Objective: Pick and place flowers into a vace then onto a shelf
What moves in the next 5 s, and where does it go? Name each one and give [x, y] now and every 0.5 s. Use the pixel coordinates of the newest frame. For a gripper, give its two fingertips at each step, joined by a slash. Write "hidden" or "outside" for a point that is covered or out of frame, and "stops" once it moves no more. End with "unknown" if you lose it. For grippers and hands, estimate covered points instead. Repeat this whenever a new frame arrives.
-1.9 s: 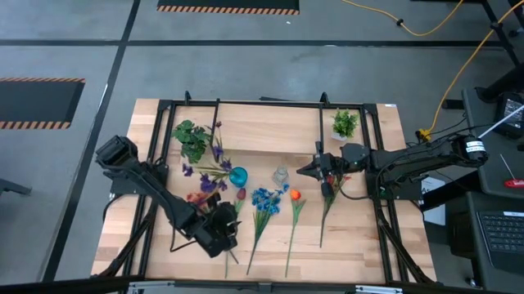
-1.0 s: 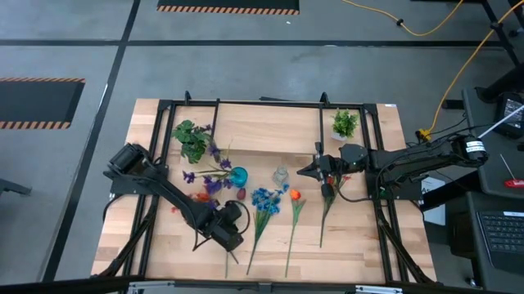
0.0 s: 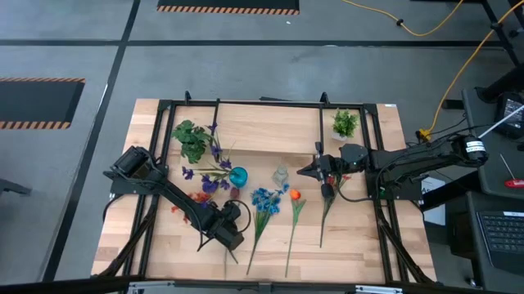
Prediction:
dark pink tulip: [230, 225] [231, 225] [231, 224] [225, 216] [221, 210] [227, 216] [242, 232] [252, 249] [244, 237] [232, 218] [223, 200]
robot's left gripper: [228, 225]/[231, 229] [230, 227]/[230, 227] [229, 228]/[229, 228] [231, 214]/[231, 214] [228, 203]/[228, 203] [229, 211]/[229, 211] [246, 232]/[246, 232] [251, 241]/[251, 241] [248, 237]/[248, 237] [223, 224]/[223, 224] [229, 194]/[229, 194]

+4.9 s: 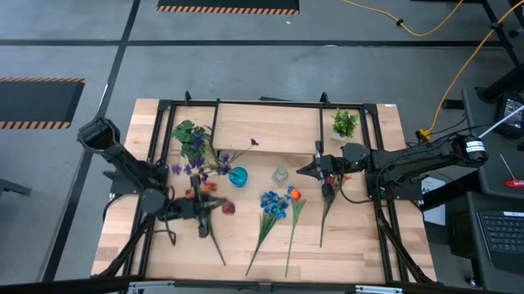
dark pink tulip: [223, 203] [223, 188] [225, 176] [229, 172] [231, 172] [235, 173] [234, 172] [236, 174] [233, 179] [232, 183] [235, 185]
purple iris bunch: [215, 162] [220, 156] [223, 152] [224, 149] stops
robot's left gripper: [229, 200]/[229, 200] [228, 180]/[228, 181] [233, 171]/[233, 171] [237, 167]/[237, 168] [240, 169]/[240, 169] [242, 171]/[242, 171] [241, 170]/[241, 172] [238, 165]/[240, 174] [232, 170]/[235, 179] [223, 172]/[227, 182] [215, 181]/[219, 190]

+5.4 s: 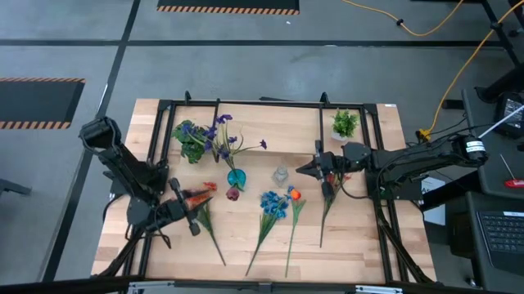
robot's left gripper: [210, 191]/[213, 197] [216, 210]/[216, 210] [233, 217]/[233, 217] [251, 229]/[251, 229] [258, 234]/[258, 234] [259, 228]/[261, 232] [259, 228]/[265, 237] [260, 230]/[266, 239] [259, 231]/[265, 240] [260, 235]/[261, 237] [256, 235]/[256, 235]

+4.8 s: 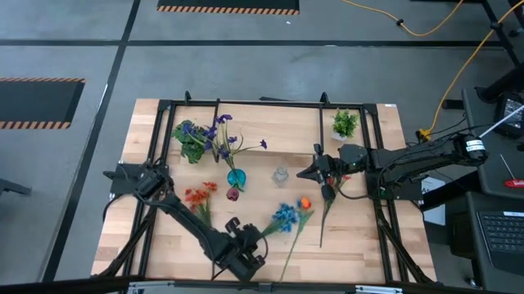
blue flower bunch: [273, 227] [260, 223] [243, 218] [244, 205] [261, 214] [290, 259] [296, 282] [273, 265] [257, 237] [242, 207] [227, 177]
robot's left gripper: [257, 237]/[258, 238] [245, 232]/[245, 232] [231, 221]/[231, 221] [229, 210]/[229, 210] [242, 219]/[243, 219] [267, 257]/[267, 257] [276, 266]/[276, 266] [258, 246]/[258, 247] [223, 210]/[223, 210] [220, 184]/[220, 184] [231, 178]/[231, 178]
robot's right gripper: [297, 176]/[297, 176] [298, 180]/[298, 179] [298, 183]/[298, 183] [299, 188]/[299, 188] [299, 188]/[299, 188] [301, 194]/[301, 194] [301, 197]/[301, 196] [302, 197]/[301, 196] [301, 195]/[301, 195] [299, 187]/[299, 186] [298, 184]/[298, 184]

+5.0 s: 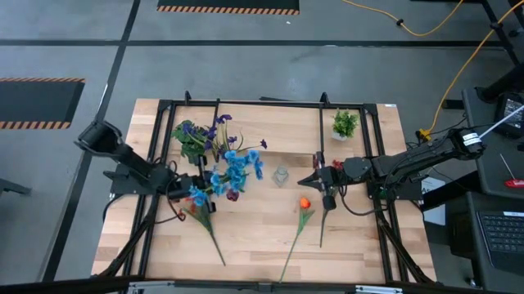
blue flower bunch: [227, 177] [232, 170] [223, 177] [214, 184] [211, 203] [241, 197] [253, 194] stops
robot's left gripper: [231, 178]/[231, 178] [235, 173]/[235, 173] [236, 172]/[236, 173] [225, 173]/[225, 173] [224, 204]/[224, 204] [250, 204]/[250, 204] [262, 192]/[262, 192] stops
robot's right gripper: [298, 184]/[298, 184] [298, 184]/[298, 184] [297, 183]/[297, 182] [297, 182]/[297, 181] [298, 179]/[298, 179] [295, 189]/[293, 184] [278, 195]/[275, 183] [262, 203]/[259, 191] [260, 205]/[257, 193] [258, 201]/[256, 195] [257, 199]/[257, 198]

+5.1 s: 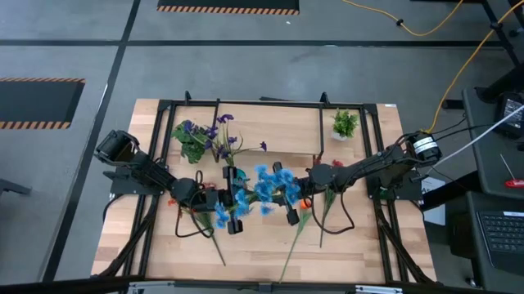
blue flower bunch: [257, 194] [254, 189] [247, 190] [239, 192] [240, 193] [238, 204] [233, 213] [216, 215] [205, 204] [201, 175] [200, 161]
robot's left gripper: [261, 195]/[261, 198] [259, 193]/[260, 199] [259, 188]/[261, 196] [254, 193]/[256, 201] [255, 190]/[257, 197] [257, 199]/[257, 200] [251, 200]/[251, 200] [232, 204]/[233, 205] [219, 201]/[219, 202] [218, 175]/[218, 175] [220, 166]/[220, 166]

